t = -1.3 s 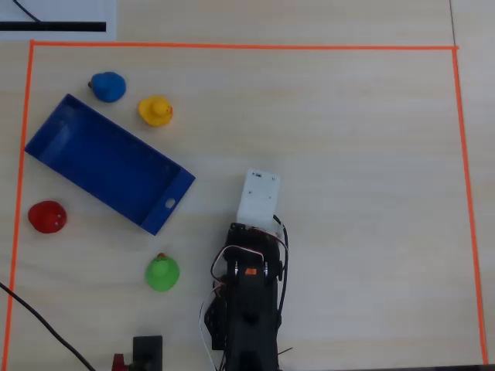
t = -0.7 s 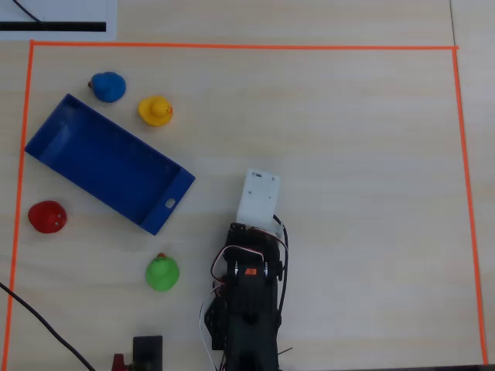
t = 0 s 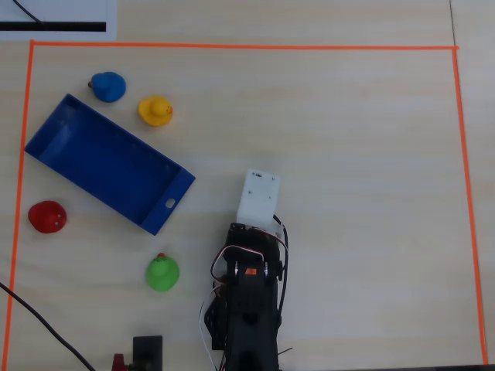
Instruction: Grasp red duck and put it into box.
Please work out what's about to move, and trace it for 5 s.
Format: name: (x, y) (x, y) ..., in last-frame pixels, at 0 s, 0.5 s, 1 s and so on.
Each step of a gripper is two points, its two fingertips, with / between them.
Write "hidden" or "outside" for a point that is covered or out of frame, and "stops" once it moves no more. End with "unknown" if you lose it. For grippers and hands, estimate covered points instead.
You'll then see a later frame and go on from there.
gripper: (250, 230)/(248, 229) (250, 230)/(248, 229) (250, 230)/(248, 229) (250, 230)/(248, 229) (250, 230)/(248, 230) (198, 196)/(159, 187) (100, 216)/(55, 217) (57, 219)/(8, 220) (76, 220)/(31, 222) (75, 218)/(32, 217) (75, 225)/(32, 225)

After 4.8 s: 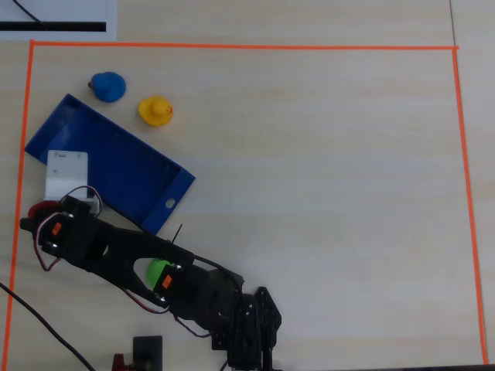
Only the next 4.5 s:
red rubber duck: (47, 217) hidden hidden hidden (61, 140) hidden hidden (151, 189) stops
gripper: (72, 222)/(29, 221) (73, 224)/(30, 222) (67, 221)/(27, 218) (62, 216)/(56, 215) (62, 155)/(55, 153) (125, 161)/(119, 159) (115, 142)/(82, 128) (202, 226)/(202, 226) (227, 232)/(227, 232) (235, 228)/(232, 228)

